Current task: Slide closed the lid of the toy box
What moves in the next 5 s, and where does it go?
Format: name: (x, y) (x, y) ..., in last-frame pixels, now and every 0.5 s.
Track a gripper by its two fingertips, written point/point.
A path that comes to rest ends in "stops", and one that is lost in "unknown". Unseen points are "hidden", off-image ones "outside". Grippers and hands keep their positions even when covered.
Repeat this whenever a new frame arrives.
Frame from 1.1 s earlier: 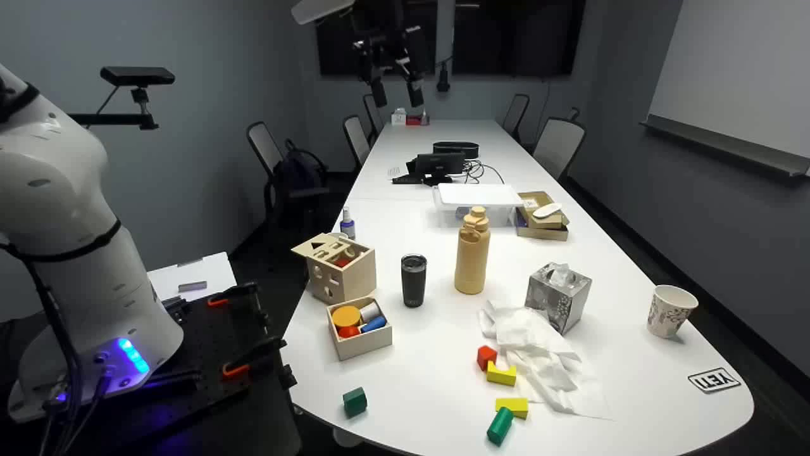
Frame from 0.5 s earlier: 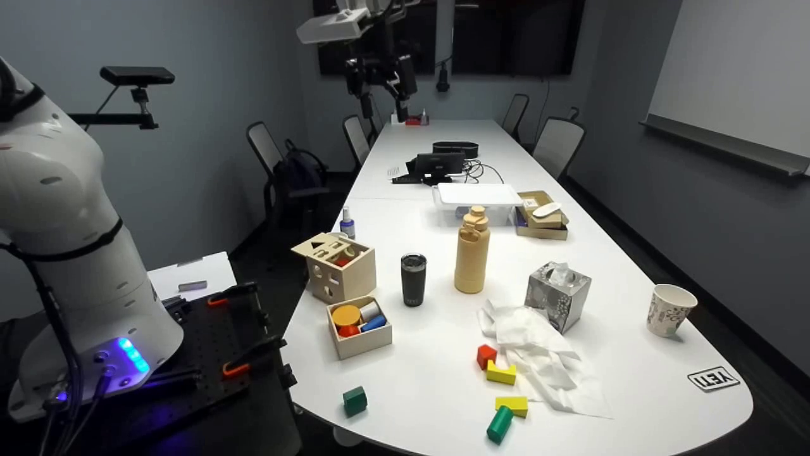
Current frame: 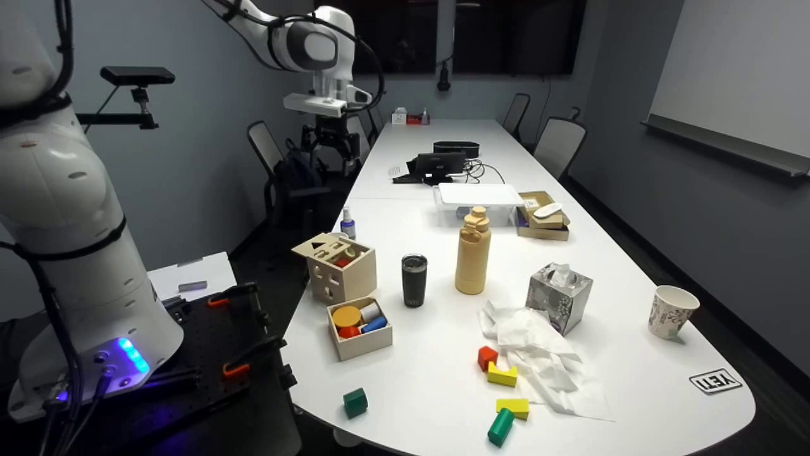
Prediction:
wooden shape-sorter toy box: (342, 271) (342, 271) (342, 271) (342, 271) (342, 271) (344, 271) (346, 271) (350, 271) (354, 272) (359, 273) (362, 274)
wooden lid with shape cutouts: (321, 247) (321, 247) (321, 247) (321, 247) (322, 247) (325, 247) (327, 247) (330, 248) (333, 249) (338, 250) (346, 253)
gripper: (346, 174)/(316, 168) (318, 211)/(287, 206) (312, 237)/(280, 236) (318, 242)/(288, 240) (324, 243)/(296, 242) (328, 242)/(300, 244) (328, 242)/(301, 246) (331, 241)/(303, 247) (334, 242)/(307, 250) (337, 241)/(310, 249) (347, 241)/(320, 251)

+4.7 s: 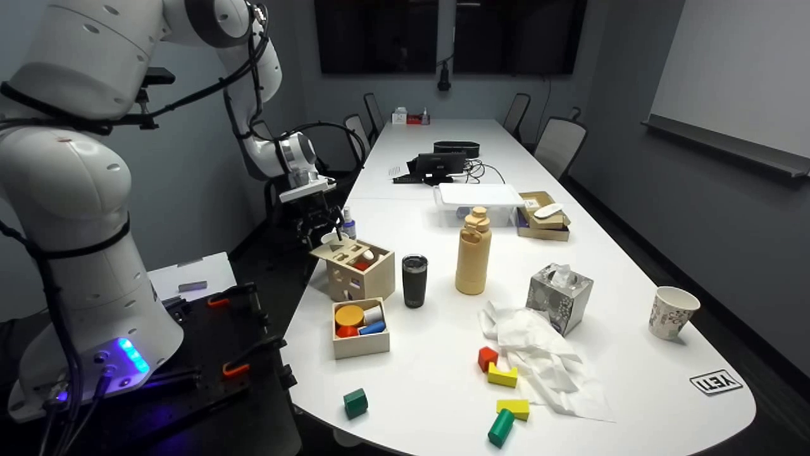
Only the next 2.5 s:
wooden lid with shape cutouts: (339, 251) (349, 254) (354, 256) stops
gripper: (340, 240)/(313, 249) (350, 242)/(322, 251) (358, 244)/(330, 254) (365, 247)/(337, 256) (354, 241)/(327, 248) (345, 209)/(317, 211)

